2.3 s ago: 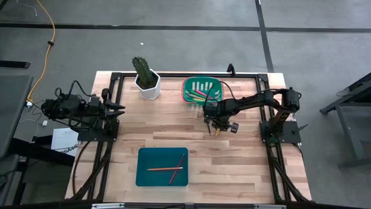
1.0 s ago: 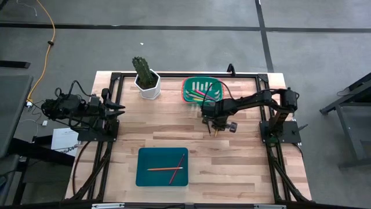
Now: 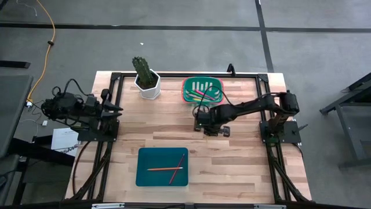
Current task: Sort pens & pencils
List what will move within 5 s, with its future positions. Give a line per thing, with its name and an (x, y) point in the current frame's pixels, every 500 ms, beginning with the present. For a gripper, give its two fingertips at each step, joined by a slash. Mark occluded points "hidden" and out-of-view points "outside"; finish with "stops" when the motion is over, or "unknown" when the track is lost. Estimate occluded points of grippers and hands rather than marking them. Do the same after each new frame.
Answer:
yellow pencil: hidden hidden hidden (169, 122) (163, 127) (160, 130) (160, 131) stops
robot's left gripper: (123, 110)/(122, 114) (120, 108)/(119, 112) (120, 106)/(119, 109) (136, 119)/(135, 122) (143, 119)/(142, 121) (152, 123)/(151, 126) (157, 125)/(155, 127) (158, 125)/(157, 127) (160, 126)/(158, 129) stops
robot's right gripper: (208, 136)/(208, 136) (198, 131)/(198, 131) (182, 126)/(182, 126) (170, 131)/(170, 131) (163, 139)/(164, 139) (162, 140)/(162, 140) stops

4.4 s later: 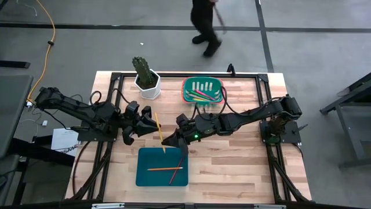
yellow pencil: (160, 133) (160, 133) (160, 133) (160, 133) (160, 133) (160, 136) (158, 142) (153, 147) (152, 151) (153, 153) (154, 154)
robot's left gripper: (161, 127)/(159, 129) (160, 128)/(160, 128) (160, 128)/(160, 128) (160, 128)/(160, 128) (160, 128)/(160, 128) (160, 131)/(160, 131) (159, 139)/(159, 140) (156, 146)/(156, 147) (155, 147)/(155, 148) (157, 151)/(157, 151) (156, 156)/(156, 156)
robot's right gripper: (162, 143)/(162, 143) (162, 143)/(162, 143) (162, 143)/(162, 143) (162, 143)/(162, 143) (162, 143)/(162, 140) (163, 141)/(163, 137) (167, 142)/(168, 138) (176, 141)/(178, 137) (176, 141)/(178, 137) (180, 141)/(182, 138) (188, 138)/(190, 135)

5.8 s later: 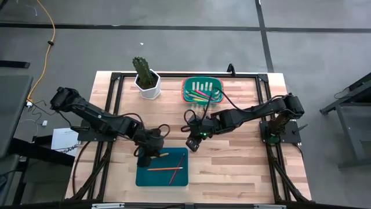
robot's left gripper: (160, 157)/(160, 157) (162, 157)/(161, 158) (164, 156)/(163, 160) (163, 141)/(160, 145) (135, 114)/(132, 119) (125, 114)/(123, 118) stops
robot's right gripper: (188, 138)/(191, 135) (189, 139)/(192, 135) (190, 139)/(192, 135) (190, 129)/(194, 127) (196, 122)/(200, 121) (201, 126)/(206, 126) (206, 128)/(210, 127) stops

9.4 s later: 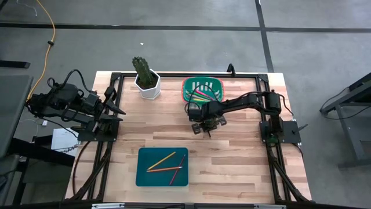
dark brown pencil: (206, 125) (203, 125) (199, 124) (182, 121) (165, 118) (149, 114) (147, 120) stops
robot's left gripper: (126, 115)/(124, 119) (126, 115)/(124, 119) (126, 114)/(124, 119) (126, 114)/(124, 119) (126, 113)/(124, 118) (133, 108)/(132, 112) (142, 111)/(141, 115) (146, 113)/(145, 117) (146, 115)/(145, 119) stops
robot's right gripper: (208, 131)/(208, 131) (206, 132)/(206, 132) (202, 132)/(202, 132) (189, 123)/(189, 123) (169, 116)/(170, 115) (153, 122)/(153, 122) (151, 129)/(151, 129) stops

